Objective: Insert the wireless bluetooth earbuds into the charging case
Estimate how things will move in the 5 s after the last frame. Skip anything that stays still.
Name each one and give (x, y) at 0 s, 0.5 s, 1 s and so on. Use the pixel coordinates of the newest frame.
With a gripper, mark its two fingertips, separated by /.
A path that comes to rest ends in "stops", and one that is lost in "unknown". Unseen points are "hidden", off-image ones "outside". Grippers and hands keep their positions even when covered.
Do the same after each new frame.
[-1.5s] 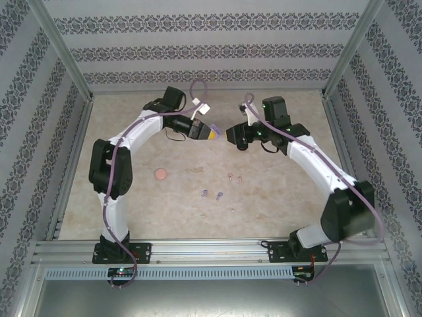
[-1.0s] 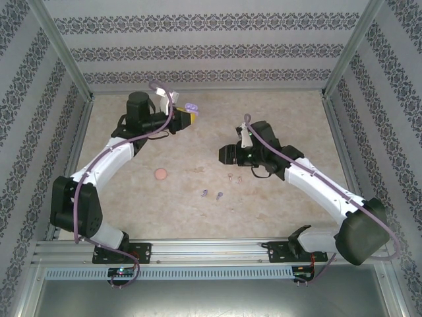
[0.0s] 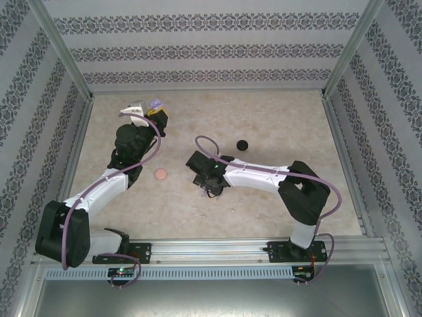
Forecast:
purple charging case: (156, 104) (156, 104) (156, 104) (156, 104) (155, 104) (155, 104) (155, 104) (155, 104) (155, 104) (158, 108) (172, 116)
robot's left gripper: (160, 108)/(163, 108) (160, 109)/(163, 109) (160, 109)/(164, 109) (159, 108)/(163, 108) (159, 108)/(162, 108) (159, 108)/(162, 108) (159, 108)/(162, 108) (159, 108)/(162, 108) (159, 109)/(162, 109) (161, 113)/(165, 113) (173, 118)/(176, 119)
robot's right gripper: (201, 182)/(212, 188) (202, 185)/(211, 190) (202, 188)/(211, 192) (201, 190)/(208, 194) (204, 190)/(209, 192) (200, 188)/(206, 188) (199, 190)/(206, 190) (200, 191)/(205, 191) (202, 191)/(204, 191) (206, 178)/(209, 178) (230, 141)/(233, 141)

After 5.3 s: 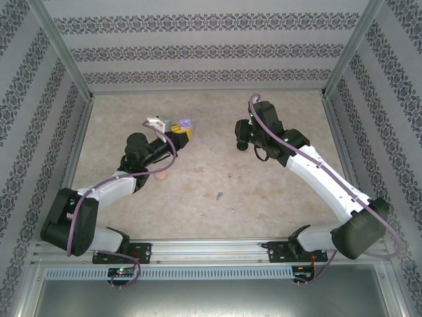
purple charging case: (185, 124) (220, 126) (227, 125) (232, 124) (232, 122) (233, 120) (233, 120) (234, 120) (234, 117) stops
robot's left gripper: (187, 128)/(190, 130) (220, 130)/(222, 133) (230, 124)/(231, 127) (235, 128)/(236, 132) (236, 126)/(237, 130) (236, 124)/(237, 128) (236, 124)/(237, 128) (236, 123)/(238, 128) (235, 121)/(237, 124) stops
robot's right gripper: (239, 127)/(242, 128) (237, 113)/(241, 112) (237, 114)/(241, 113) (236, 116)/(239, 114) (235, 119)/(238, 118) (234, 118)/(237, 116) (233, 119)/(236, 117) (232, 121)/(235, 120) (229, 125)/(237, 121) (228, 115)/(246, 111) (254, 112)/(254, 112)

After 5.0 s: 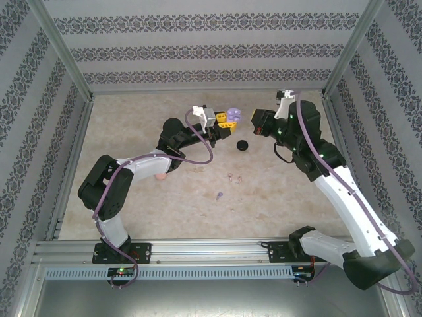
purple charging case: (233, 115) (234, 116) (234, 116) (233, 116) (233, 116) (233, 116) (232, 115) (234, 118) (235, 120) (224, 119) (204, 117)
purple earbud: (231, 118) (231, 119) (231, 119) (230, 118) (231, 119) (231, 119) (230, 118) hidden (232, 122) (222, 121) (202, 120)
robot's left gripper: (235, 118)/(236, 122) (235, 120)/(237, 124) (235, 119)/(236, 123) (235, 120)/(236, 124) (235, 119)/(236, 123) (235, 120)/(236, 123) (234, 119)/(236, 123) (235, 120)/(236, 124) (236, 124)/(237, 128) (227, 124)/(229, 127) (205, 121)/(208, 124)
robot's right gripper: (254, 113)/(254, 113) (247, 118)/(247, 118) (242, 118)/(242, 118) (242, 121)/(243, 121) (252, 120)/(253, 120) (243, 122)/(243, 123) (240, 121)/(240, 121) (235, 123)/(235, 124) (235, 122)/(235, 122) (248, 140)/(259, 144) (226, 178)/(241, 184)

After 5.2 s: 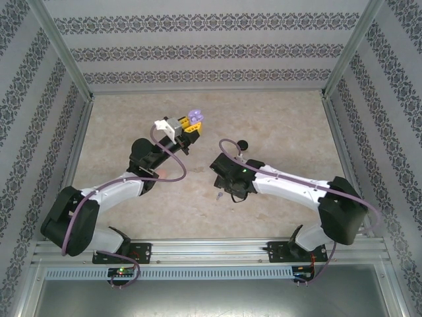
purple charging case: (195, 116) (186, 114) (183, 114) (183, 114) (182, 114) (184, 115) (192, 117) (207, 124) (219, 123) stops
purple earbud: (193, 120) (184, 117) (181, 118) (181, 118) (180, 118) (182, 118) (190, 120) (205, 127) (217, 125) stops
robot's left gripper: (197, 119)/(200, 122) (187, 117)/(191, 120) (185, 117)/(188, 120) (184, 117)/(188, 120) (184, 117)/(187, 120) (185, 118)/(189, 121) (192, 117)/(195, 121) (209, 129)/(211, 133) (221, 126)/(223, 130) stops
robot's right gripper: (222, 183)/(236, 189) (215, 186)/(225, 192) (215, 190)/(224, 195) (217, 192)/(224, 196) (220, 194)/(223, 196) (220, 186)/(223, 187) (235, 146)/(238, 147) (236, 106)/(240, 107) (225, 114)/(230, 114) (226, 117)/(230, 117) (224, 117)/(228, 117)

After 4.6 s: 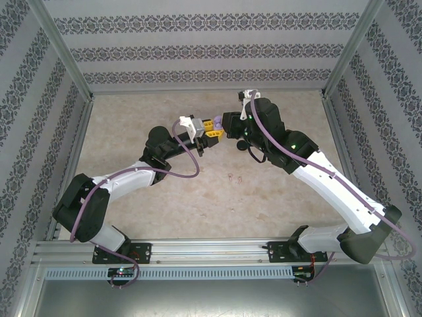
purple charging case: (220, 123) (221, 123) (221, 124) (220, 122) (222, 120) (226, 126) (231, 129) (231, 129) (226, 136) hidden (211, 144)
robot's left gripper: (222, 126)/(224, 130) (223, 126)/(225, 130) (223, 126)/(225, 130) (222, 125)/(224, 129) (223, 123)/(225, 127) (228, 127)/(230, 131) (233, 130)/(234, 134) (228, 132)/(231, 134) (227, 139)/(229, 139) (225, 145)/(230, 143) (208, 146)/(222, 142)
robot's right gripper: (226, 116)/(230, 116) (224, 117)/(228, 118) (225, 119)/(228, 119) (221, 120)/(227, 120) (232, 109)/(249, 112) (227, 100)/(228, 100) (240, 123)/(241, 123) (261, 144)/(271, 149) (257, 147)/(268, 153) (254, 144)/(267, 150) (247, 140)/(263, 146)

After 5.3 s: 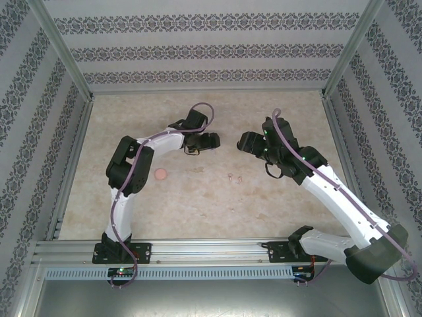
robot's left gripper: (201, 148)/(216, 144) (166, 125)/(185, 122) (118, 126)/(139, 115) (98, 130)/(112, 112) (100, 131)/(114, 113) (102, 134)/(115, 116) (105, 135)/(118, 117) (132, 140)/(144, 126) (173, 140)/(184, 135) (204, 144)/(209, 143) (213, 141)/(218, 141)
robot's right gripper: (244, 140)/(260, 146) (225, 149)/(242, 152) (174, 164)/(192, 159) (155, 170)/(171, 164) (156, 175)/(171, 170) (156, 175)/(169, 171) (162, 176)/(172, 173) (190, 138)/(200, 139) (218, 130)/(226, 136) (222, 133)/(227, 141) (220, 132)/(225, 141)

